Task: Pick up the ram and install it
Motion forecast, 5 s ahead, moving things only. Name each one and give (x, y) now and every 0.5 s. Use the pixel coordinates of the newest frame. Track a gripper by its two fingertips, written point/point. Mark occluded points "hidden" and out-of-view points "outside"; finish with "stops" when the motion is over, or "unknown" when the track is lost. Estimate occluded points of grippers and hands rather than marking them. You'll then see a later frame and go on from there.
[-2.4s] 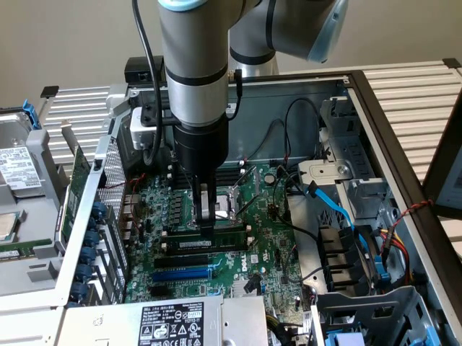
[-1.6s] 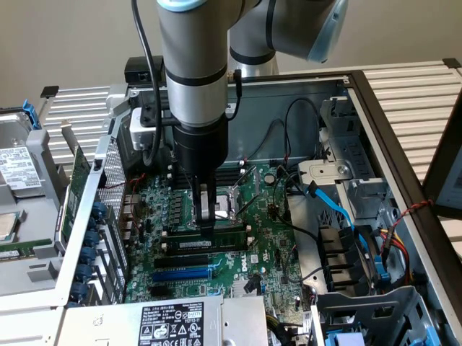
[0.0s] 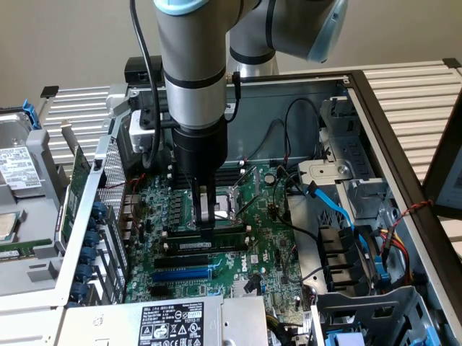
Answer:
black robot gripper: (207, 239)/(207, 235) (207, 235)/(207, 231) (206, 231)/(206, 227) (206, 227)/(206, 223) stops

